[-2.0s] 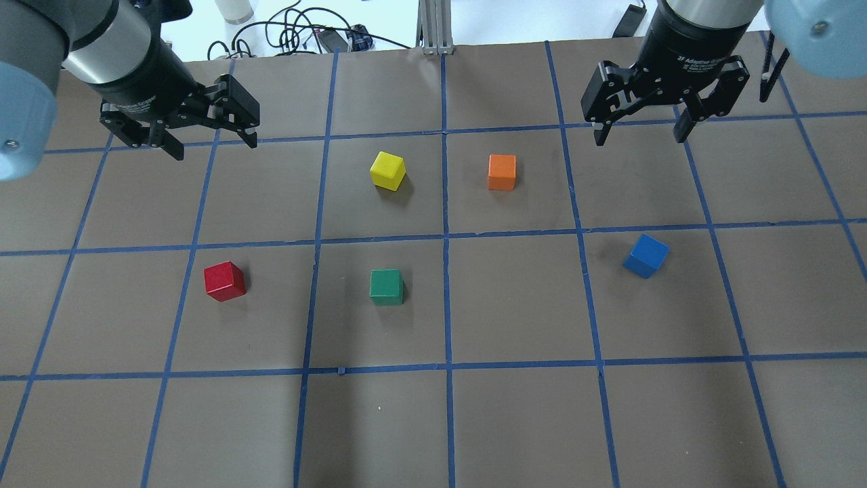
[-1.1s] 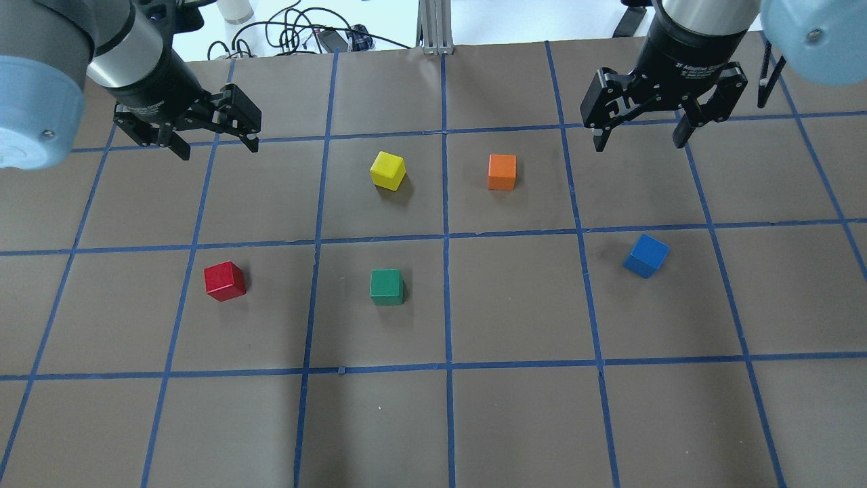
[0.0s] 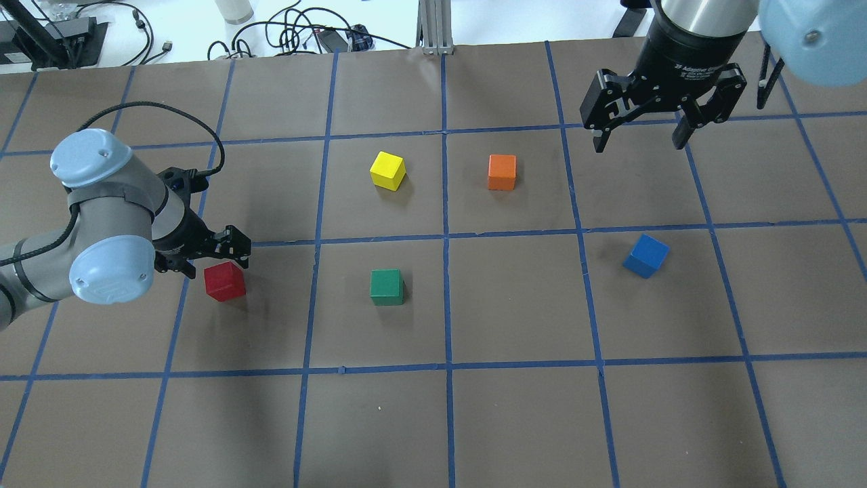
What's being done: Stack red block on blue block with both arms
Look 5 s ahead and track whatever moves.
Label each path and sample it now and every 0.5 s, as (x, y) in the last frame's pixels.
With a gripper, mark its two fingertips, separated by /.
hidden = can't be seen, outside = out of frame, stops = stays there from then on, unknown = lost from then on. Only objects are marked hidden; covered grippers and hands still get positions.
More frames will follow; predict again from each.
red block: (225, 281) (227, 275) (239, 244) (289, 222) (417, 224) (473, 243) (490, 259) stops
robot's left gripper: (195, 273)/(243, 263) (196, 291)/(242, 280) (212, 262)/(240, 257) (303, 210)/(332, 207) (419, 228)/(449, 223) (466, 254)/(494, 250) (470, 259)/(502, 255) (422, 223)/(473, 212) (290, 175)/(344, 161) (191, 161)/(256, 144) (207, 173)/(273, 156)
robot's right gripper: (600, 147)/(673, 144) (600, 147)/(673, 144) (600, 147)/(673, 145) (600, 147)/(673, 144) (601, 147)/(673, 144) (601, 146)/(673, 144) (601, 146)/(674, 144) (600, 147)/(672, 145) (587, 157)/(659, 154) (558, 179)/(624, 178) (508, 193)/(569, 192)

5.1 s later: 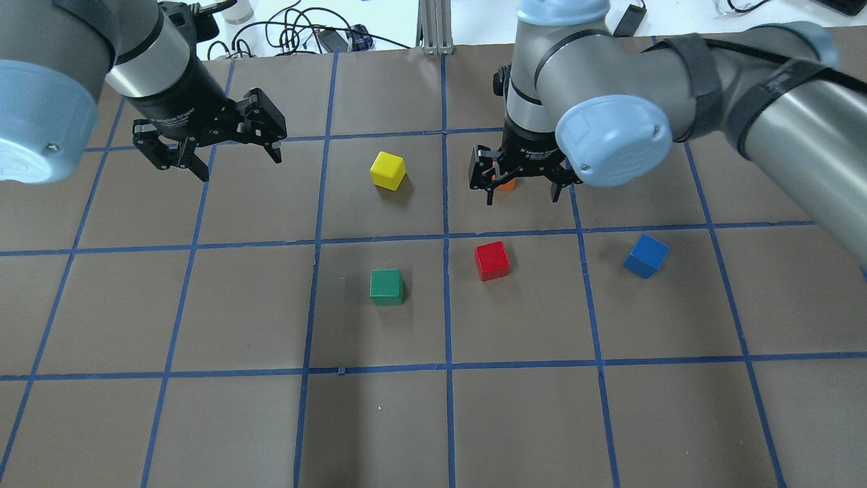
red block: (492, 260) (492, 260) (492, 260) (496, 261) (522, 242) (610, 215) (669, 219) (667, 230) (664, 238) (660, 240) (656, 241)
robot's right gripper: (495, 198)/(554, 196) (473, 226)/(527, 222) (472, 255)/(521, 251) (482, 263)/(515, 260) (512, 240)/(542, 236) (636, 208)/(669, 203) (655, 227)/(688, 225) (650, 227)/(683, 232) (647, 239)/(680, 246) (646, 234)/(679, 243) (640, 230)/(672, 242)

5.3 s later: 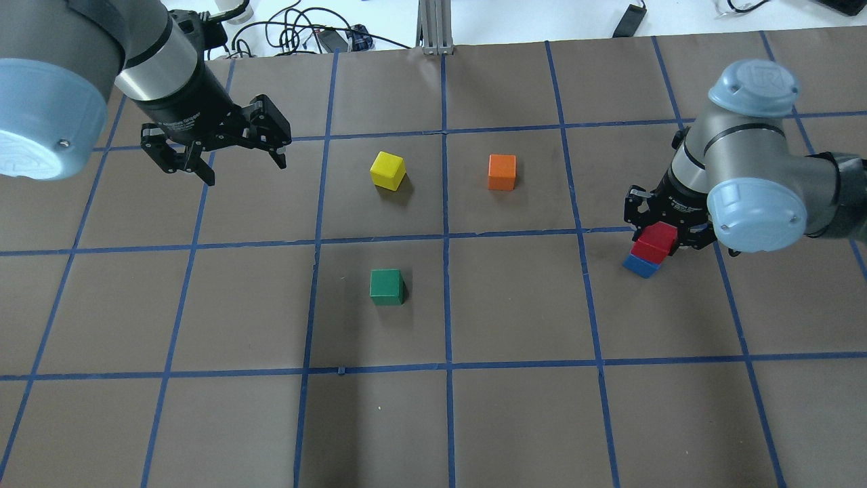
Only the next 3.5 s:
robot's right gripper: (639, 236)/(669, 248) (640, 240)/(671, 252) (641, 233)/(672, 246) (634, 217)/(687, 238) (633, 154)/(696, 167) (575, 128)/(644, 126) (563, 134)/(633, 128) (586, 127)/(659, 123)

